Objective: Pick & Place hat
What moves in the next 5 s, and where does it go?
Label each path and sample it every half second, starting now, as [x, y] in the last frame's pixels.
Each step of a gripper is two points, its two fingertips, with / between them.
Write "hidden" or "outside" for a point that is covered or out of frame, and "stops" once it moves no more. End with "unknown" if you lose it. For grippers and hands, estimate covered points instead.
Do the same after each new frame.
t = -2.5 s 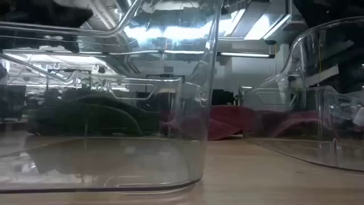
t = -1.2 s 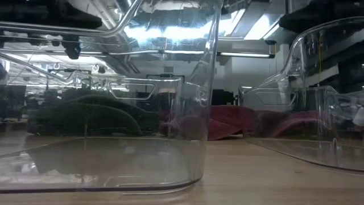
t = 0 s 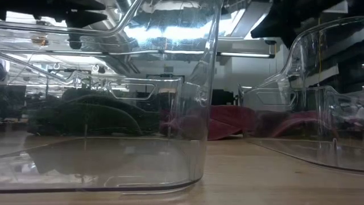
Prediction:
dark green cap: [100, 113] [100, 113] [100, 113] [100, 113] [100, 113] [100, 113] [100, 113] [100, 113] [101, 112] [117, 92] [151, 27]
robot's left gripper: [109, 20]/[108, 12] [112, 20]/[111, 13] [107, 47]/[107, 42] [98, 70]/[103, 68] [78, 83]/[83, 82] [74, 86]/[79, 86] [83, 88]/[89, 87] [81, 97]/[86, 97] [85, 96]/[85, 96] [101, 73]/[101, 73] [127, 15]/[127, 15]
robot's right gripper: [251, 37]/[252, 40] [253, 46]/[255, 51] [253, 60]/[257, 62] [248, 59]/[252, 61] [245, 57]/[249, 59] [244, 56]/[249, 59] [244, 55]/[248, 59] [244, 55]/[248, 59] [244, 55]/[248, 59] [237, 46]/[240, 52] [218, 11]/[219, 24]

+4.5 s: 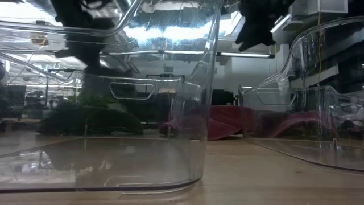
dark green cap: [117, 92] [151, 27] [163, 15] [169, 17] [179, 16] [224, 17] [266, 13] [270, 16] [264, 31] [284, 41] [293, 63]
robot's left gripper: [101, 73]/[101, 73] [127, 15]/[127, 15] [135, 17]/[135, 17] [138, 18]/[138, 18] [140, 17]/[140, 15] [136, 21]/[137, 15] [131, 15]/[134, 13] [130, 1]/[134, 1] stops
robot's right gripper: [237, 46]/[240, 52] [218, 11]/[219, 24] outside/[205, 9] [196, 0]/[195, 16] [194, 5]/[194, 5] outside outside outside outside outside [260, 24]/[261, 24]

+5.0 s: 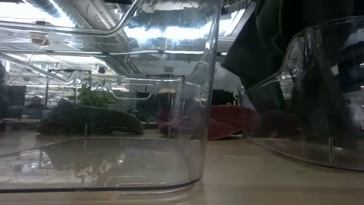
dark green cap: [293, 63] [297, 68] [298, 70] stops
dark green cap: [89, 120] [89, 120] [89, 120] [89, 120] [89, 120] [89, 120] [92, 119] [98, 118] [104, 116] [119, 98] [140, 68]
robot's left gripper: [130, 3]/[133, 4] [130, 2]/[133, 4] [131, 10]/[131, 12] [101, 50]/[103, 48] [52, 91]/[61, 89] [49, 102]/[61, 101] [49, 119]/[61, 120] [40, 136]/[53, 138] [60, 130]/[60, 130] [112, 87]/[113, 87] [139, 49]/[139, 49]
robot's right gripper: [260, 24]/[261, 24] [249, 20]/[255, 23] [247, 6]/[268, 17] outside outside outside outside outside outside outside outside

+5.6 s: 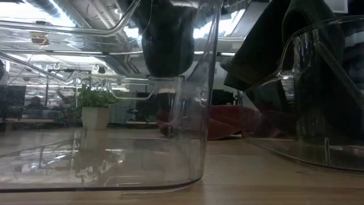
dark green cap: [166, 33] [160, 32] [154, 30] [151, 30] [155, 30] [196, 42] [204, 29] [226, 17] [261, 20] [300, 28] [310, 39]
robot's left gripper: [157, 3]/[157, 2] outside outside outside [155, 0]/[154, 1] [150, 3]/[150, 5] [135, 23]/[138, 24] [118, 20]/[122, 18] [114, 14]/[117, 12] stops
robot's right gripper: outside outside [183, 7]/[186, 12] [178, 8]/[181, 13] [179, 7]/[179, 8] [191, 2]/[191, 2] outside outside outside outside outside

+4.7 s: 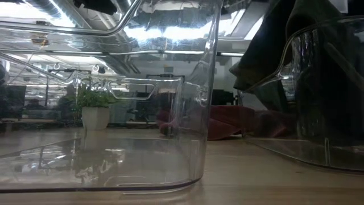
dark green cap: [316, 31] [311, 43] [313, 52] [315, 55] [321, 57] stops
robot's right gripper: outside outside outside outside outside [234, 24]/[237, 26] [275, 73]/[276, 73] [275, 93]/[275, 94] [277, 108]/[275, 108] [276, 107]/[272, 108] [279, 117]/[274, 115]

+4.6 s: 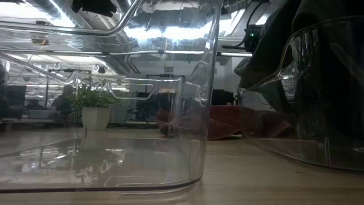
dark green cap: hidden hidden hidden hidden hidden [259, 105] [252, 98] [248, 93] [241, 83] [232, 72] [219, 55]
robot's right gripper: [277, 108]/[273, 108] [276, 116]/[272, 114] [273, 116]/[270, 114] [271, 115]/[271, 115] [271, 114]/[271, 114] [253, 77]/[253, 77] [251, 61]/[251, 61] [252, 61]/[252, 61] [241, 40]/[241, 40] [237, 35]/[237, 35] [224, 22]/[224, 22]

